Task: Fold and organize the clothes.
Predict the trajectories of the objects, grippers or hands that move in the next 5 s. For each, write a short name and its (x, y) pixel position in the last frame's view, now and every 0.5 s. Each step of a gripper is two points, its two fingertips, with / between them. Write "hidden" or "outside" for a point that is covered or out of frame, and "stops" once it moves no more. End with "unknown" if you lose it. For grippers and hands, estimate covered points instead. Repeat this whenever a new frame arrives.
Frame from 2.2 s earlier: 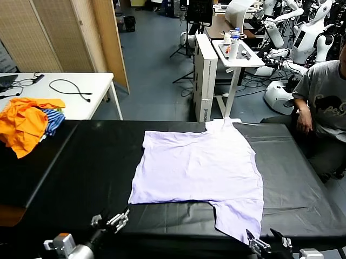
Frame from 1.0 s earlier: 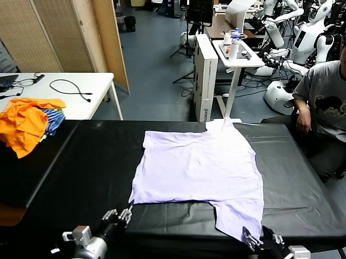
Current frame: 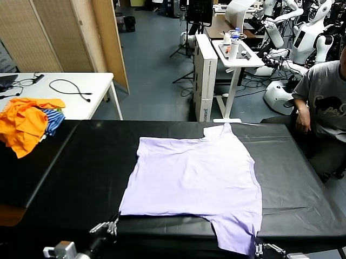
lavender T-shirt: (200, 183) (197, 175) (193, 167) (192, 163) (193, 163) (193, 163) (193, 164) (188, 171) (184, 177) (179, 182) (177, 186)
robot's left gripper: (121, 209)/(123, 209) (122, 189)/(124, 189) (124, 174)/(126, 174) (126, 174)/(128, 174) (124, 174)/(133, 174) (121, 182)/(141, 182) (126, 185)/(137, 184) (119, 190)/(121, 190) (108, 206)/(110, 206) (98, 212)/(108, 213) (91, 198)/(114, 198)
robot's right gripper: (252, 223)/(250, 223) (247, 190)/(245, 190) (246, 172)/(244, 172) (244, 168)/(243, 168) (256, 174)/(235, 176) (262, 184)/(240, 187) (252, 189)/(249, 190) (247, 203)/(244, 204) (241, 215)/(239, 216) (252, 217)/(231, 223) (258, 189)/(235, 194)

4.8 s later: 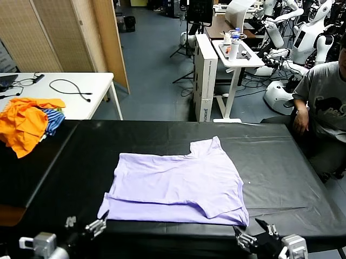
lavender T-shirt: (177, 186) (177, 186) (177, 186) (177, 185) (177, 185) (177, 185) (177, 184) (177, 187) (175, 193) (174, 196) (174, 196)
robot's left gripper: (89, 208)/(113, 209) (100, 172)/(120, 171) (109, 151)/(126, 149) (115, 149)/(131, 148) (117, 154)/(133, 153) (125, 154)/(128, 154) (122, 152)/(124, 152) (121, 159)/(123, 159) (120, 176)/(122, 176) (118, 186)/(121, 187) (103, 175)/(122, 175)
robot's right gripper: (258, 209)/(233, 215) (261, 163)/(239, 166) (244, 147)/(225, 150) (234, 145)/(217, 148) (227, 144)/(212, 146) (219, 146)/(218, 146) (225, 144)/(224, 145) (234, 151)/(233, 152) (234, 177)/(232, 178) (238, 190)/(223, 194) (249, 178)/(227, 181)

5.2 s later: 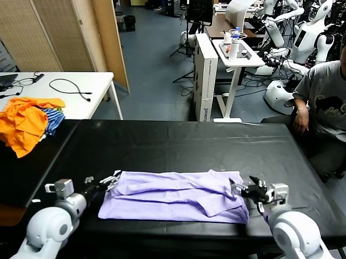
lavender T-shirt: (174, 196) (174, 196) (174, 196) (174, 196) (172, 196) (172, 196) (172, 196) (158, 194) (140, 192) (122, 189) (136, 191)
robot's left gripper: (104, 171)/(123, 171) (106, 171)/(124, 170) (114, 172)/(125, 172) (114, 173)/(116, 173) (104, 175)/(123, 174) (99, 187)/(118, 184) (105, 191)/(123, 188) (113, 192)/(120, 191) (106, 188)/(109, 188) (68, 172)/(71, 173) (116, 172)/(119, 173)
robot's right gripper: (250, 172)/(229, 173) (251, 170)/(231, 169) (239, 172)/(237, 172) (238, 172)/(234, 172) (249, 167)/(229, 168) (247, 167)/(226, 170) (245, 169)/(224, 171) (244, 169)/(223, 171) (244, 169)/(223, 171) (245, 173)/(224, 175) (253, 179)/(231, 180)

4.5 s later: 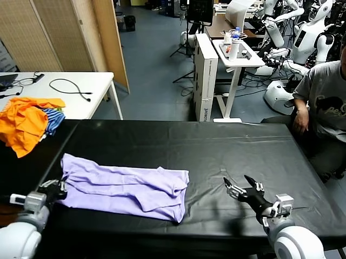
lavender T-shirt: (122, 189) (136, 191) (150, 192) (154, 192) (155, 193) (155, 193) (155, 193) (155, 193) (155, 193) (155, 193) (148, 192)
robot's left gripper: (68, 172)/(71, 173) (116, 172)/(119, 173) (156, 179)/(158, 180) (169, 180)/(171, 180) (171, 181)/(181, 182) (146, 165)/(167, 167) (132, 167)/(153, 167) (126, 168)/(147, 167) (117, 174)/(136, 172) (115, 179)/(132, 175) (121, 182)/(136, 178)
robot's right gripper: (245, 173)/(224, 175) (253, 179)/(231, 180) (262, 184)/(239, 183) (261, 185)/(239, 185) (252, 183)/(230, 184) (223, 176)/(202, 182) (191, 184)/(172, 196) (197, 190)/(178, 202) (224, 182)/(203, 189) (239, 179)/(217, 183) (239, 177)/(217, 182)

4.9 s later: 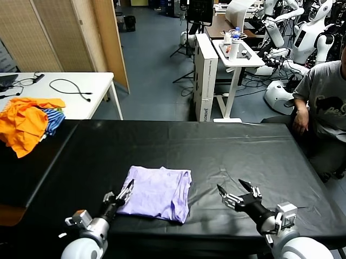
lavender T-shirt: (155, 193) (123, 189) (91, 185) (84, 180) (114, 181) (142, 192) (142, 192) (150, 192) (167, 189) (170, 188) (170, 188)
robot's left gripper: (118, 182)/(135, 178) (130, 181)/(132, 181) (96, 177)/(98, 177) (46, 162)/(49, 162) (135, 168)/(137, 168) (174, 182)/(191, 185) (149, 165)/(173, 170) (141, 163)/(166, 167) (132, 161)/(156, 163) (126, 165)/(150, 166) (111, 182)/(135, 181)
robot's right gripper: (239, 178)/(217, 182) (239, 176)/(217, 181) (237, 176)/(215, 180) (235, 178)/(214, 183) (243, 180)/(221, 184) (232, 187)/(212, 190) (197, 192)/(179, 196) (173, 196)/(168, 198) (198, 186)/(196, 187) (219, 184)/(199, 191) (240, 177)/(217, 184)

